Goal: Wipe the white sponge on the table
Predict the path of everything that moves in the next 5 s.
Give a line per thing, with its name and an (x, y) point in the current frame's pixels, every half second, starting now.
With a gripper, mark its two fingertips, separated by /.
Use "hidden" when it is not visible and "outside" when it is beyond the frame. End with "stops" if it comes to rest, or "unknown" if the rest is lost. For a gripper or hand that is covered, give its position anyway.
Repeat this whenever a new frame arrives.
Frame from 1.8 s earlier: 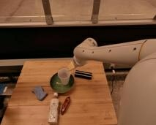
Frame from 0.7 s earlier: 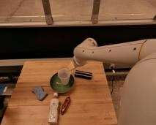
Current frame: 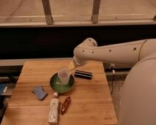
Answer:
translucent plastic cup: (64, 76) (64, 76) (64, 76) (64, 76) (64, 76) (64, 76) (64, 76) (64, 76) (64, 76) (63, 76) (59, 74)
robot's right gripper: (69, 70)/(83, 63) (69, 70)/(83, 63) (60, 68)/(73, 59) (43, 71)/(57, 61) (44, 71)/(57, 61) (40, 79)/(52, 68) (35, 84)/(46, 73) (33, 86)/(44, 74) (35, 86)/(46, 76) (37, 89)/(48, 79) (35, 91)/(46, 80)

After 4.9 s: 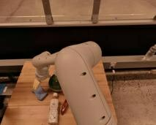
green bowl: (61, 82) (62, 80) (64, 79) (65, 79) (65, 79) (65, 80) (65, 80) (65, 80) hidden (65, 80) (65, 80)
translucent plastic cup: (60, 74) (54, 72) (49, 70) (50, 69) (53, 67) (55, 66) hidden hidden hidden hidden hidden
robot's right gripper: (35, 91)/(47, 80) (34, 91)/(45, 79) (34, 85)/(46, 73) (35, 88)/(46, 77) (34, 91)/(45, 79) (33, 92)/(44, 81) (32, 95)/(43, 83) (33, 97)/(43, 86) (36, 93)/(40, 89) (38, 91)/(39, 90) (40, 87)/(40, 87)

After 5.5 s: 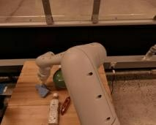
blue-grey sponge: (43, 90) (37, 92) (34, 96) (39, 99) (44, 95) (37, 90) (28, 93) (30, 101) (40, 99) (40, 92) (31, 94)
robot's right gripper: (41, 84)/(42, 84) (36, 83)/(36, 82) (29, 91)/(30, 90) (38, 94)/(38, 94) (44, 88)/(45, 88) (35, 82)/(36, 81) (22, 87)/(23, 86) (25, 97)/(26, 96) (40, 92)/(40, 92) (39, 85)/(39, 84) (26, 89)/(27, 88)

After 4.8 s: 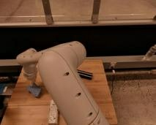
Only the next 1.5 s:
blue-grey sponge: (34, 90) (26, 100) (33, 100) (39, 94)
robot's right gripper: (31, 85)/(32, 84) (22, 95)/(22, 94) (29, 98)/(30, 97) (35, 90)/(40, 84)

